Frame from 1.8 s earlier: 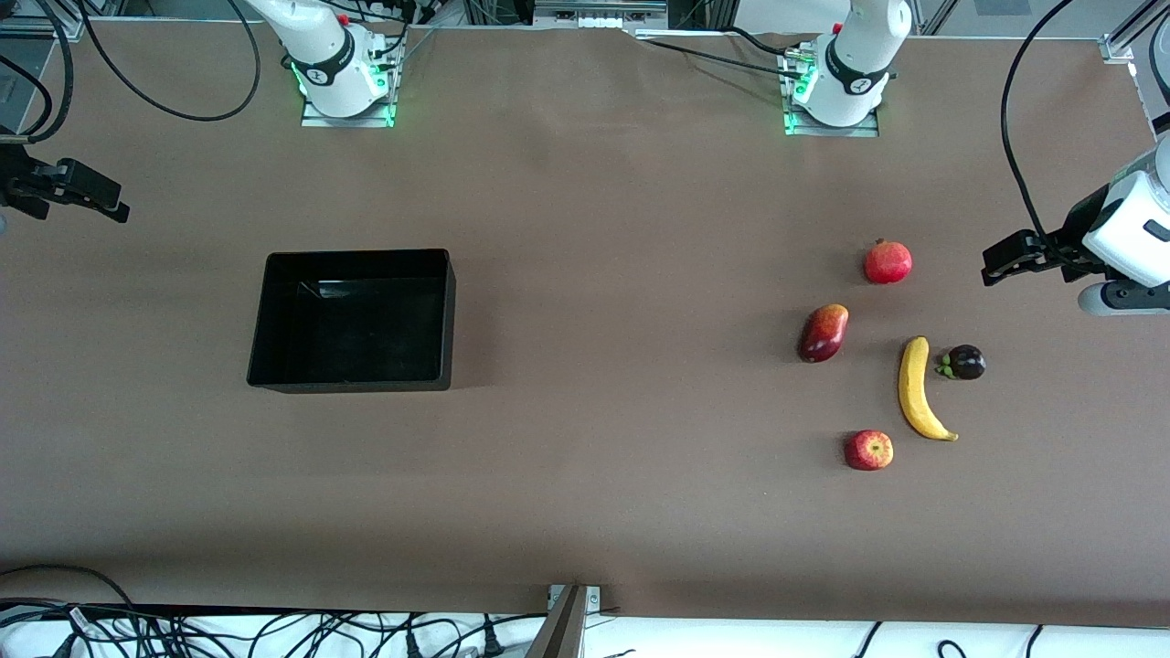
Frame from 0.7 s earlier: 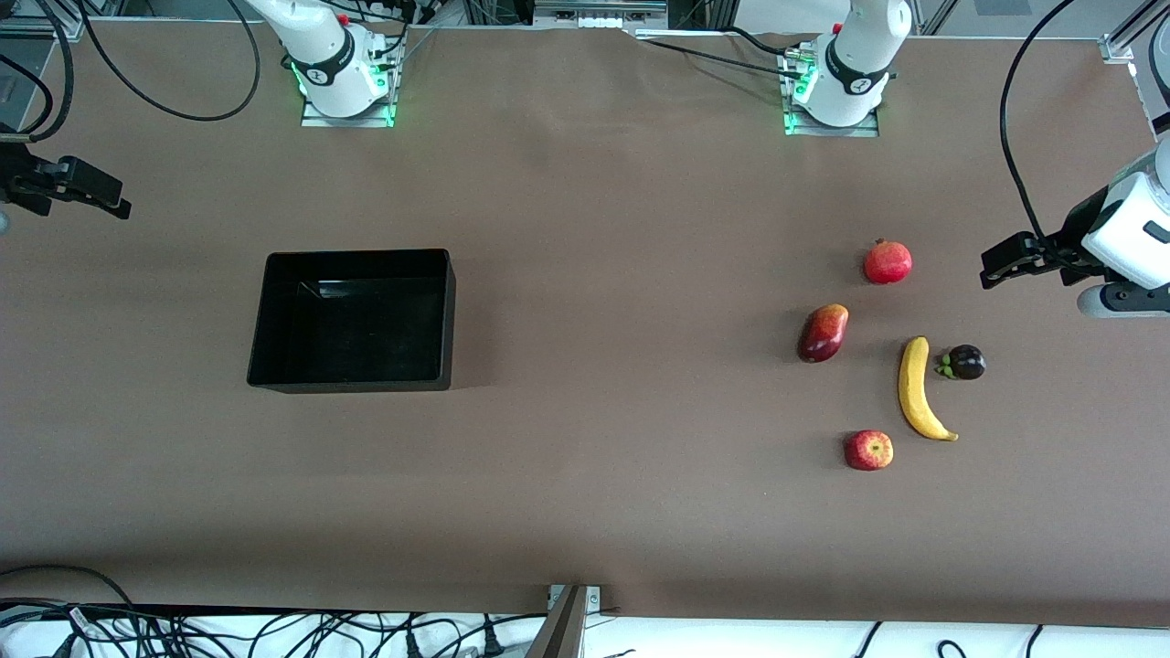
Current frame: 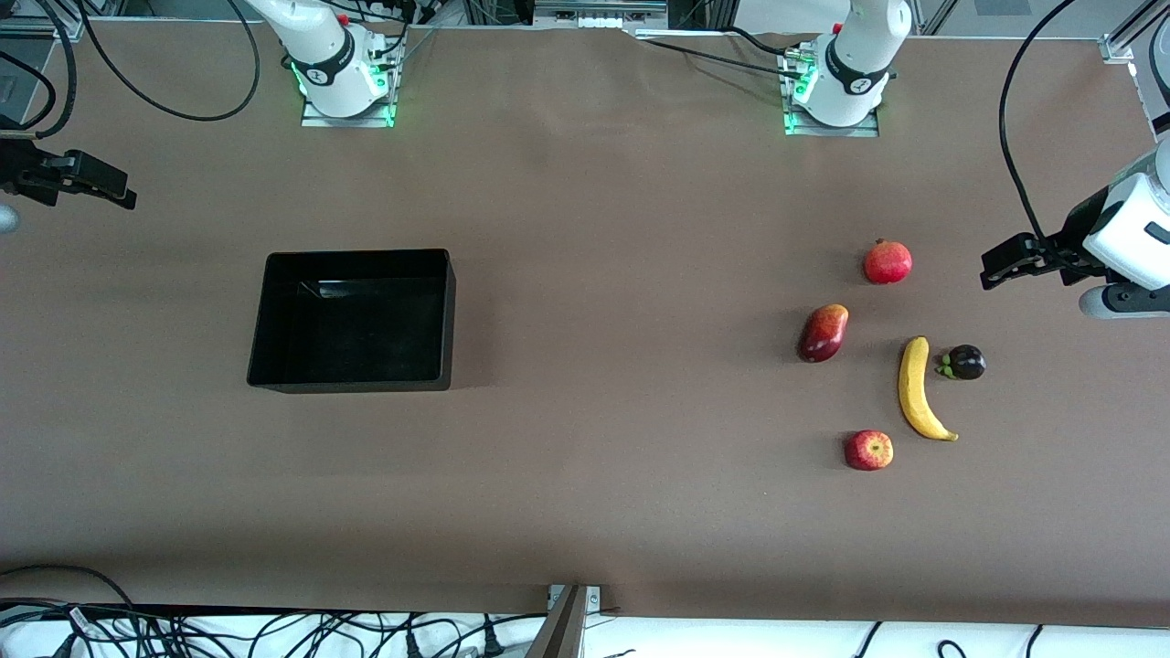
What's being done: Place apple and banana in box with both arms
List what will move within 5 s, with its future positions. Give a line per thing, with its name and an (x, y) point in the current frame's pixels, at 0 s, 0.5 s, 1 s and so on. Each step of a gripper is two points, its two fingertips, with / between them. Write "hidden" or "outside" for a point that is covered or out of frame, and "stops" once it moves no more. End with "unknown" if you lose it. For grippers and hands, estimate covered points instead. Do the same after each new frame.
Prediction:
black box: (353, 320) (353, 320) (353, 320) (353, 320) (353, 320) (353, 320) (350, 325) (343, 343) (330, 351) (403, 332) (525, 331)
robot's right gripper: (58, 198)/(130, 202) (72, 191)/(142, 194) (138, 246)/(198, 249) (202, 285)/(253, 289) (226, 302)/(273, 308) (247, 302)/(289, 308) (268, 308)/(275, 309) (271, 318)/(273, 318) (249, 321)/(251, 321) (256, 314)/(257, 315) (437, 314)/(440, 314)

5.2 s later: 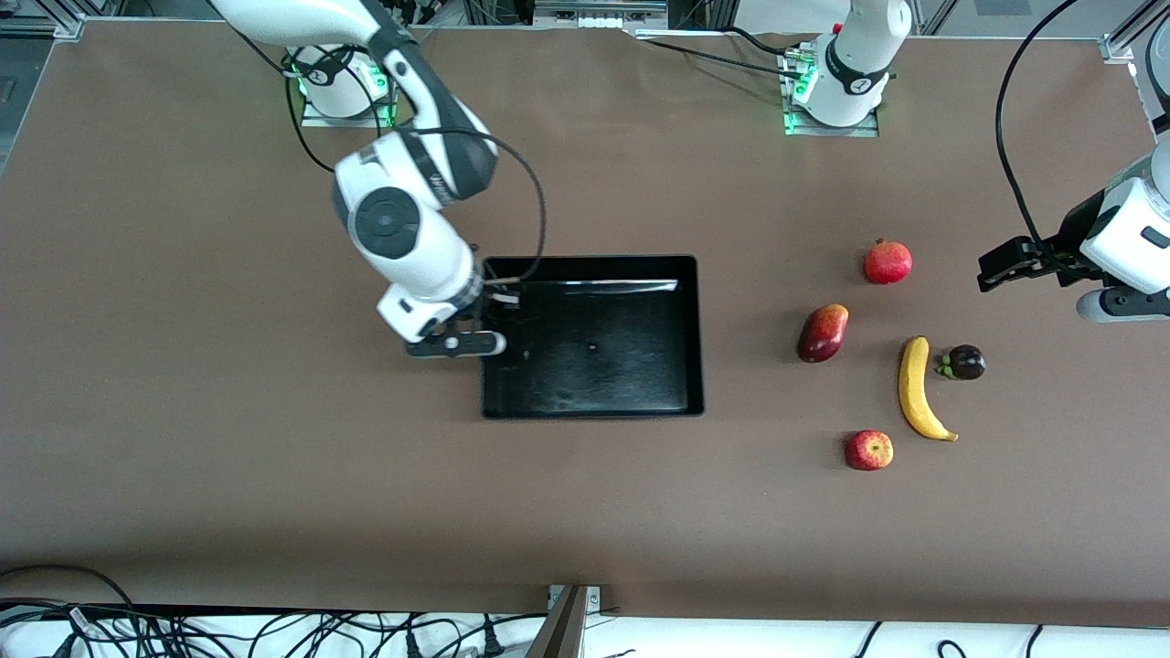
black box: (590, 336) (676, 326) (685, 327) stops
robot's left gripper: (982, 285)/(1055, 281) (970, 283)/(1043, 280) (956, 282)/(1031, 280) (966, 278)/(1042, 275) (969, 278)/(1045, 275) (950, 300)/(1023, 298) (917, 371)/(981, 368) (889, 413)/(945, 410) (875, 436)/(926, 430) (860, 442)/(912, 434) (864, 450)/(914, 438)
robot's right gripper: (495, 321)/(497, 321) (579, 313)/(581, 313) (598, 309)/(600, 309) (598, 308)/(607, 308) (538, 313)/(585, 318) (347, 308)/(411, 317) (168, 272)/(239, 273) (99, 244)/(169, 242) (60, 214)/(134, 215) (34, 200)/(111, 203) (50, 208)/(124, 209)

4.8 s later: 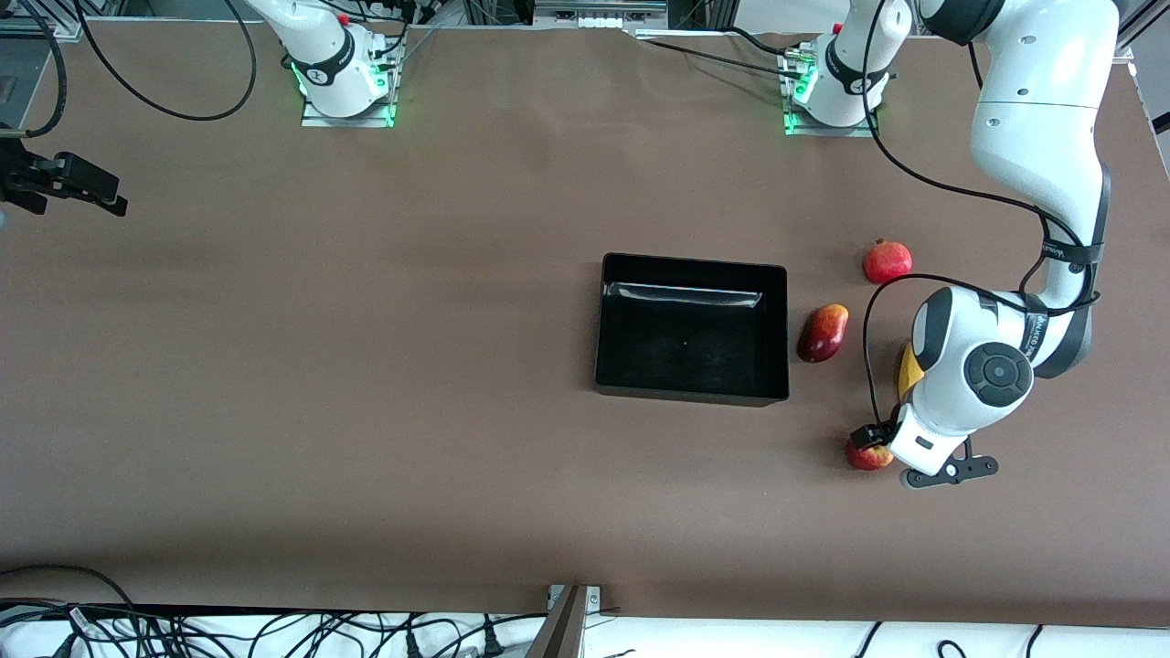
robot's left gripper: (862, 445)/(913, 435) (864, 457)/(912, 441) (854, 459)/(902, 444) (854, 460)/(900, 444) (852, 462)/(896, 446) (849, 461)/(894, 446) (849, 461)/(893, 445) (854, 462)/(887, 447) (851, 456)/(882, 442) (812, 412)/(850, 401) (727, 348)/(764, 339)

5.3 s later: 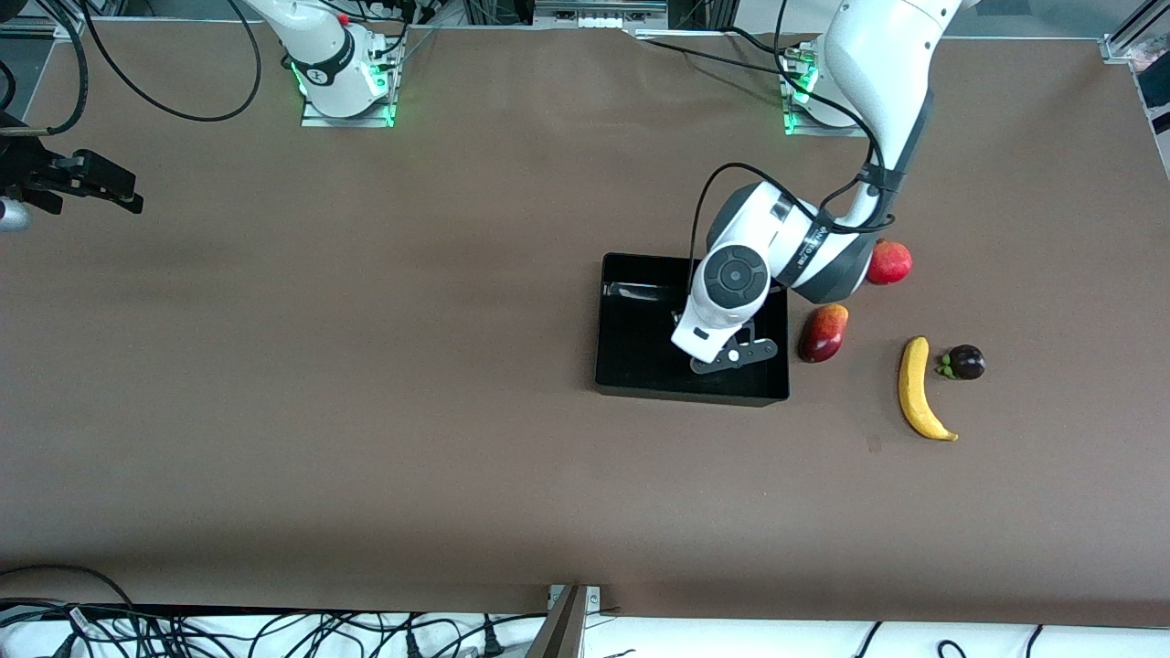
robot's left gripper: (692, 321)/(727, 312) (660, 307)/(694, 302) (648, 303)/(681, 298) (640, 301)/(673, 298) (639, 303)/(671, 300) (634, 305)/(677, 300) (634, 308)/(679, 303) (640, 301)/(688, 295) (693, 298)/(747, 289) (835, 330)/(891, 326) (887, 366)/(940, 367)

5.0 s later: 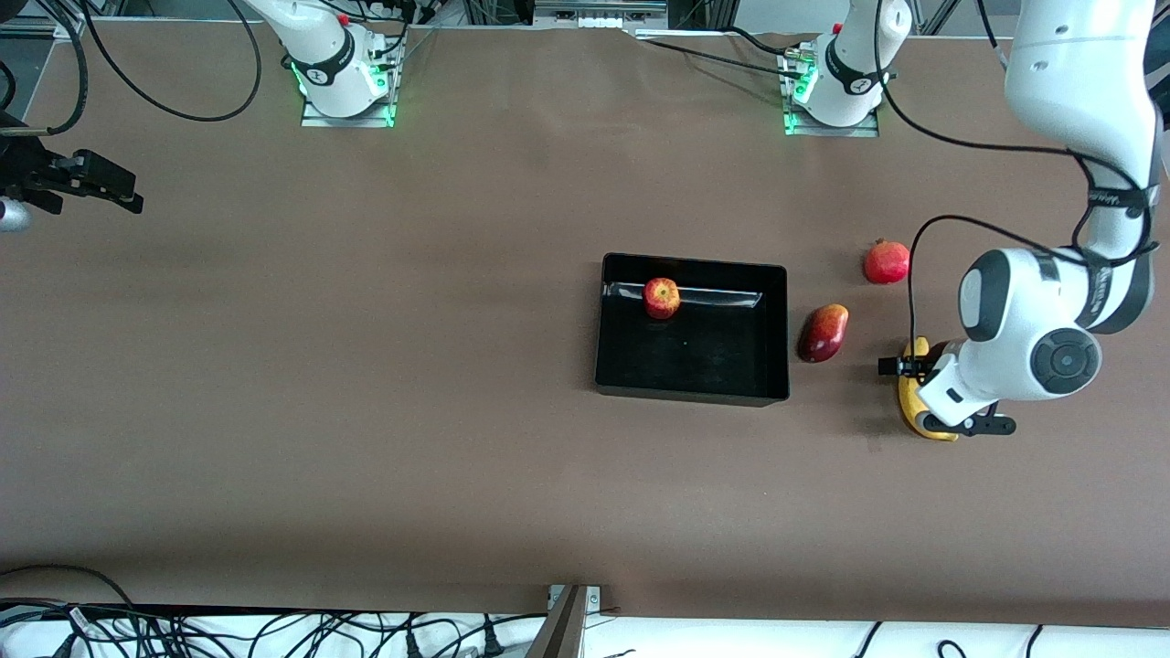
yellow banana: (918, 391) (918, 391) (918, 391) (921, 385) (865, 336) (777, 320) (745, 322) (724, 324) (715, 333) (715, 341) (715, 345)
robot's left gripper: (885, 370)/(938, 371) (891, 391)/(942, 393) (893, 396)/(928, 397) (900, 393)/(919, 393) (845, 346)/(864, 344) (751, 331)/(769, 325) (730, 336)/(746, 330) (709, 337)/(725, 329) (700, 349)/(716, 341) (701, 357)/(715, 349) (701, 361)/(715, 353)

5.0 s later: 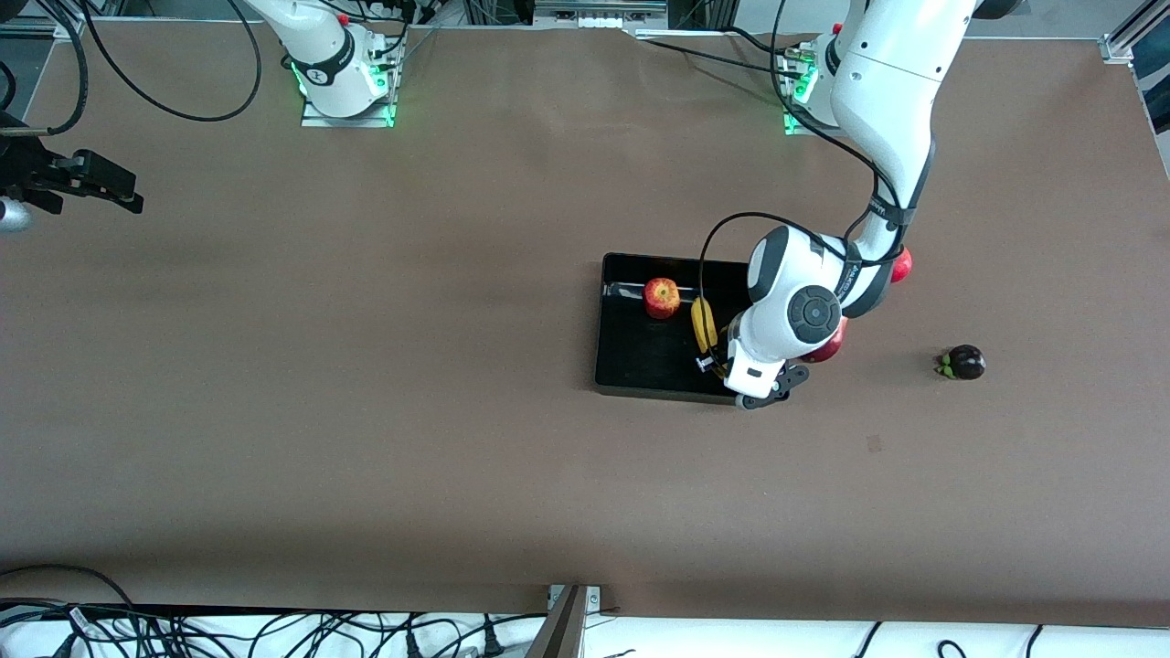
robot's left gripper: (700, 361)/(715, 354) (701, 362)/(715, 354) (695, 367)/(727, 350) (687, 342)/(729, 319) (738, 308)/(792, 292) (892, 279)/(955, 277) (1001, 235)/(1069, 238) (1036, 225)/(1114, 226) (1055, 223)/(1137, 223) (1065, 221)/(1150, 222) (1065, 221)/(1150, 222)

